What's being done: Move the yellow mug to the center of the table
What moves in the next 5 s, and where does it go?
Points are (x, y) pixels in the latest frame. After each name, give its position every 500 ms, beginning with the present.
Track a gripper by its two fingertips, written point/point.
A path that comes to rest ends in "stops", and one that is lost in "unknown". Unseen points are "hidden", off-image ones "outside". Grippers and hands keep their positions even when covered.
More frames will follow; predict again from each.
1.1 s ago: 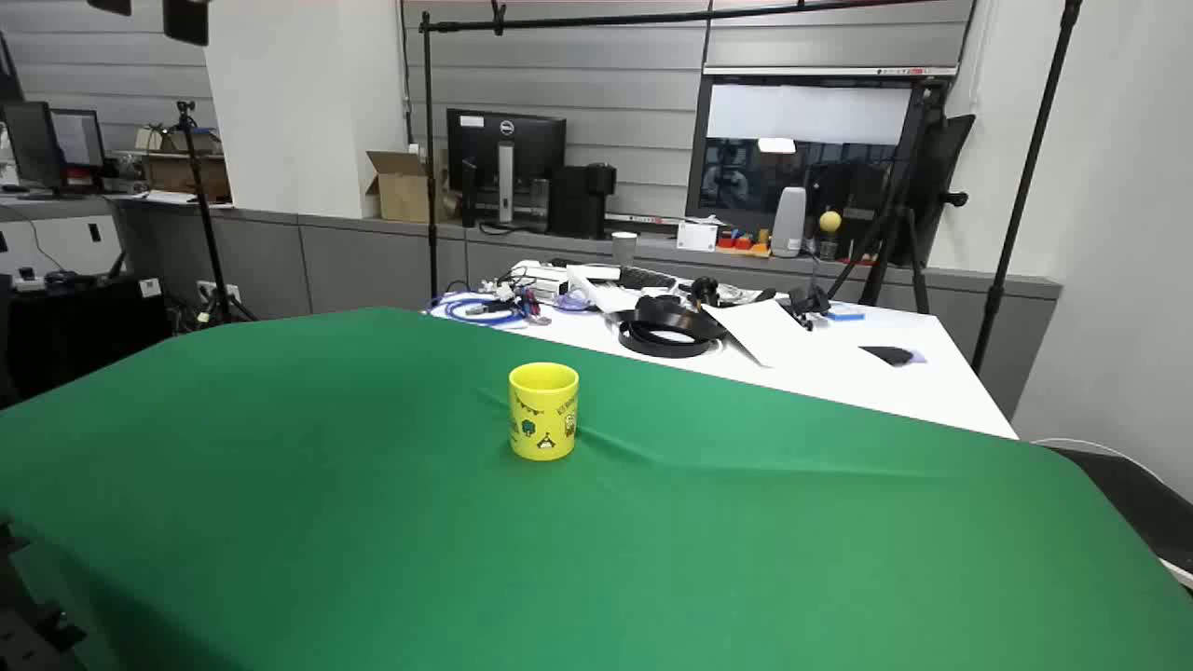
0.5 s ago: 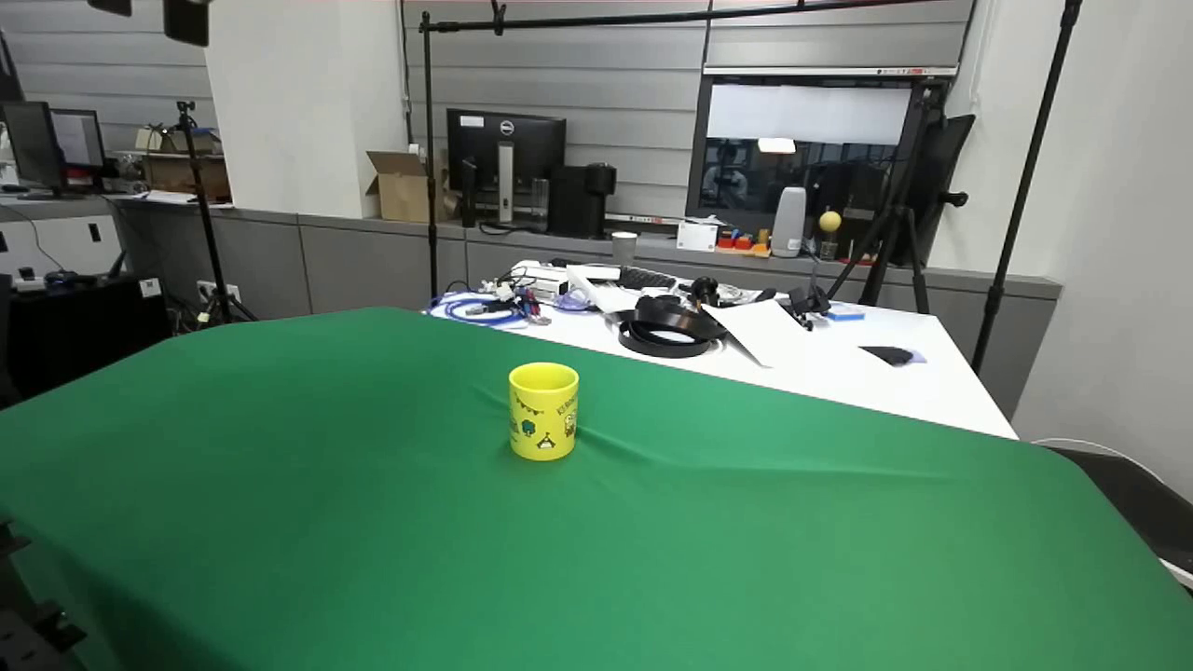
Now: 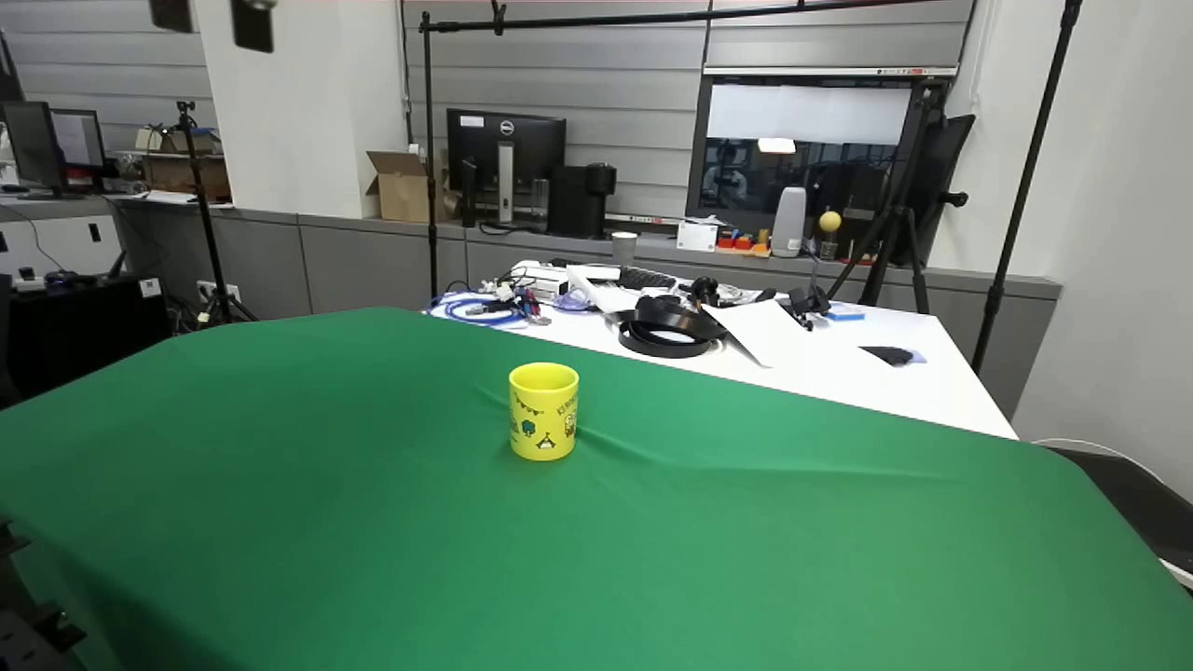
yellow mug: (542, 412) (542, 412) (542, 412) (542, 412) (542, 412) (542, 412) (542, 412) (542, 412) (542, 412) (529, 408) (500, 408)
black gripper: (173, 30)/(255, 50) (389, 114)/(479, 111) (469, 179)/(561, 173) (515, 240)/(608, 235) (525, 288)/(614, 287) (524, 316)/(609, 317) (529, 346)/(608, 351) (540, 372)/(603, 379) (548, 390)/(585, 397) (554, 393)/(561, 399) (528, 391)/(535, 397)

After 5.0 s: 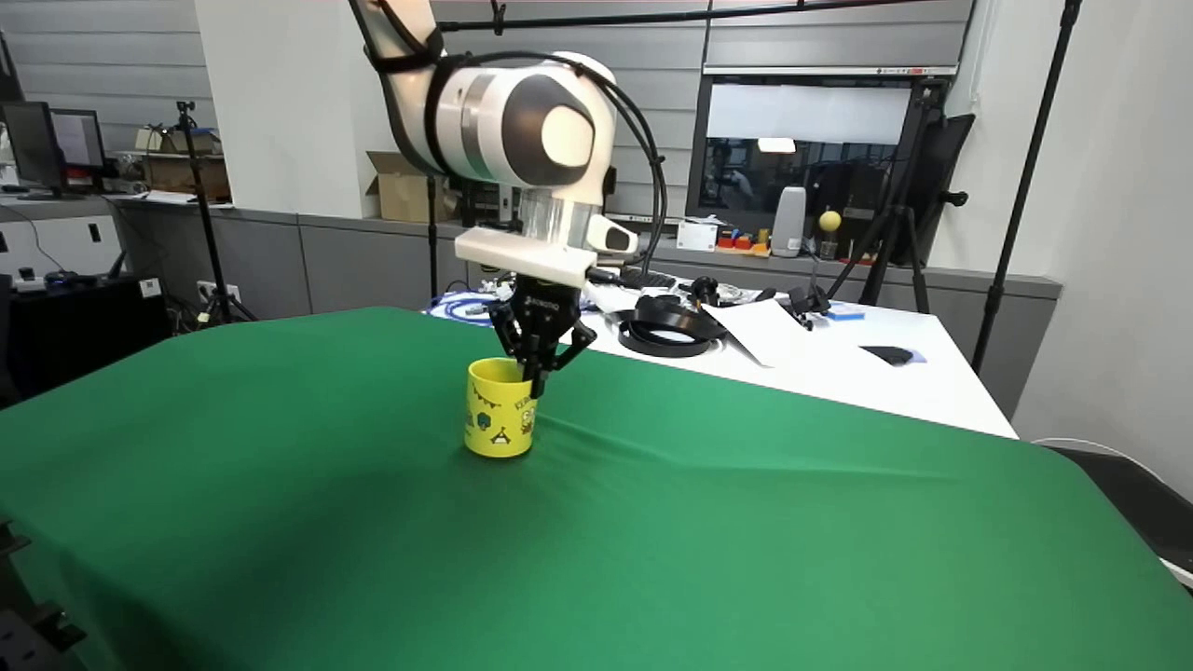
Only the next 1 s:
yellow mug: (500, 408) (477, 412) (482, 430)
black gripper: (528, 391)/(535, 397) (508, 388)/(516, 394) (504, 409)/(515, 415)

